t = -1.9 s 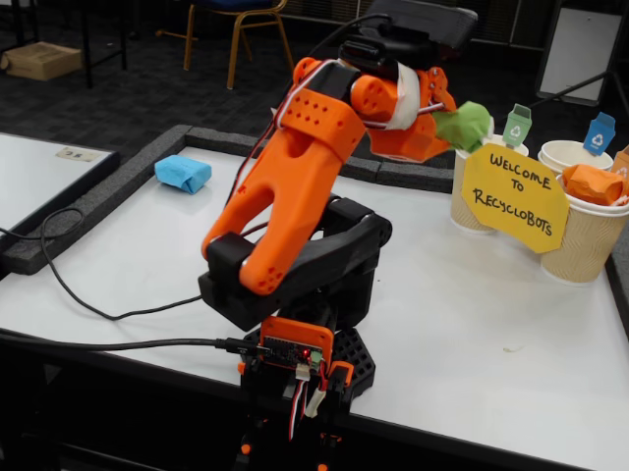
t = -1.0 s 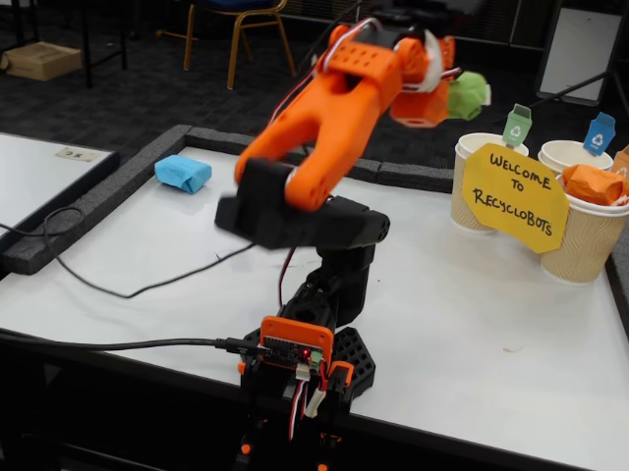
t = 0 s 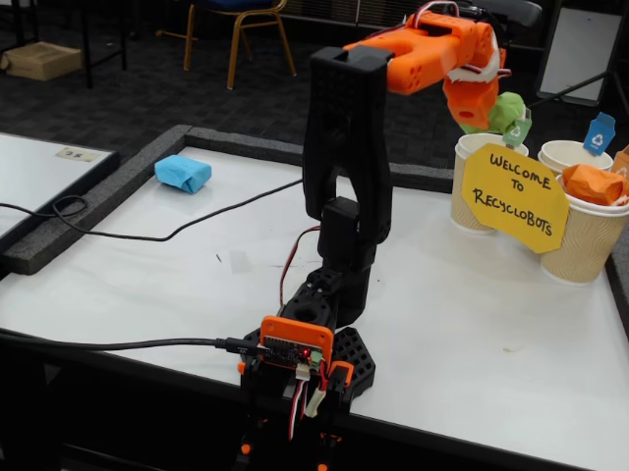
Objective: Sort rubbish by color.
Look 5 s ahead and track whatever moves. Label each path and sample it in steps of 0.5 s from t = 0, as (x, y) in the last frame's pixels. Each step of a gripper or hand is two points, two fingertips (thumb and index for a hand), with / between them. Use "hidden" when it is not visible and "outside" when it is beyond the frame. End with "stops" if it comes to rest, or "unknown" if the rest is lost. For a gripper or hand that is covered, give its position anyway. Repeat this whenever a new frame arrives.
green crumpled paper: (494, 114) (496, 117) (490, 135) (484, 152) hidden hidden hidden hidden hidden hidden hidden
gripper: (489, 123)/(490, 119) (487, 127)/(488, 123) (496, 130)/(499, 120) (497, 132)/(502, 117) (462, 107)/(462, 107) (390, 90)/(390, 90) (339, 117)/(339, 117) (275, 133)/(275, 133) (257, 141)/(256, 141) (244, 137)/(244, 137) (171, 158)/(171, 158)

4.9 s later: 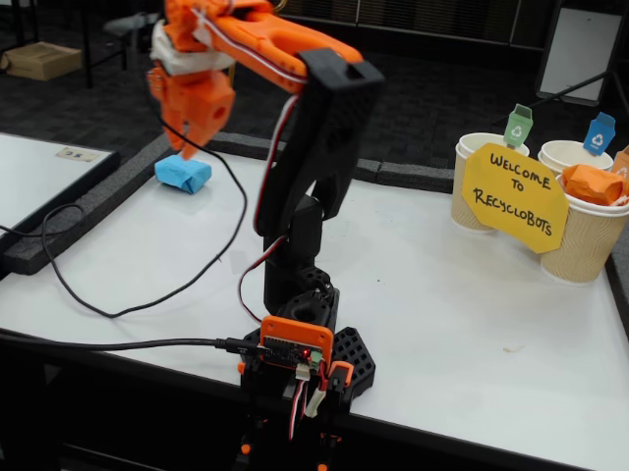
blue crumpled paper: (183, 174) (183, 174) (183, 174) (183, 174) (183, 174) (183, 174) (184, 174) (185, 173) (190, 172) (181, 171) (201, 134)
gripper: (184, 159)/(184, 159) (148, 156)/(148, 156) (134, 163)/(134, 163) (166, 148)/(166, 147) (172, 153)/(174, 145) (174, 163)/(178, 156) (174, 181)/(182, 170) (175, 185)/(184, 173) (196, 200)/(204, 191) (194, 195)/(195, 193) (198, 162)/(198, 160)

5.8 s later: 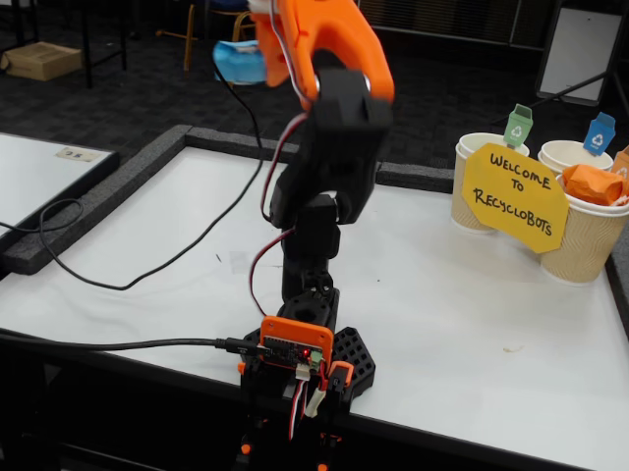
blue crumpled paper: (244, 62) (304, 75) (364, 88) (425, 101) (443, 95) (498, 92) (534, 91) (552, 99) (567, 108) hidden hidden
human hand: outside outside outside outside outside outside outside outside (0, 157)/(14, 147) (0, 152)/(20, 141) (0, 147)/(23, 136)
gripper: (273, 81)/(273, 78) (334, 114)/(334, 110) (388, 112)/(388, 108) (447, 116)/(447, 113) (461, 113)/(462, 110) (522, 103)/(523, 100) (560, 103)/(561, 100) (588, 121)/(589, 119) (590, 124)/(593, 118) stops

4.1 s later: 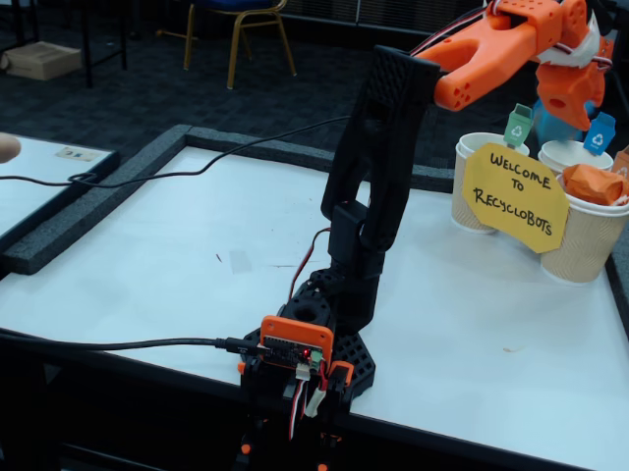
gripper: (590, 124)/(594, 116) (593, 125)/(597, 114) (591, 126)/(591, 125) (577, 89)/(577, 89) (511, 95)/(511, 95) (439, 120)/(439, 120) (372, 120)/(372, 120) (314, 128)/(314, 128) (261, 135)/(261, 135) (254, 147)/(254, 147) (251, 137)/(251, 137)

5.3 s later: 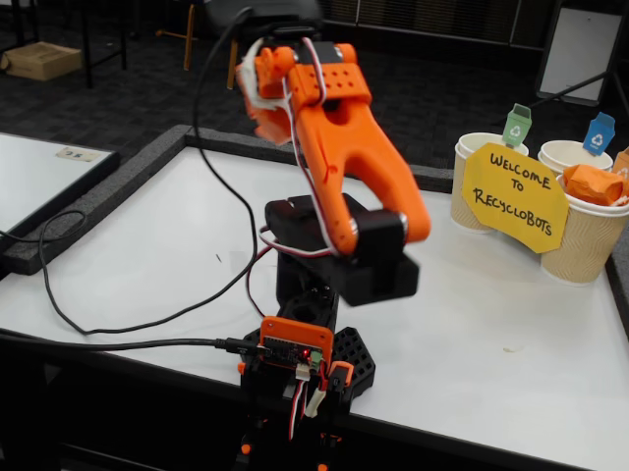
gripper: (259, 130)/(259, 130) (383, 123)/(383, 123) (462, 138)/(462, 137) (477, 146)/(477, 146) (386, 135)/(386, 135) (365, 169)/(365, 169) (351, 219)/(351, 219) (352, 243)/(352, 243) (359, 246)/(359, 246) stops

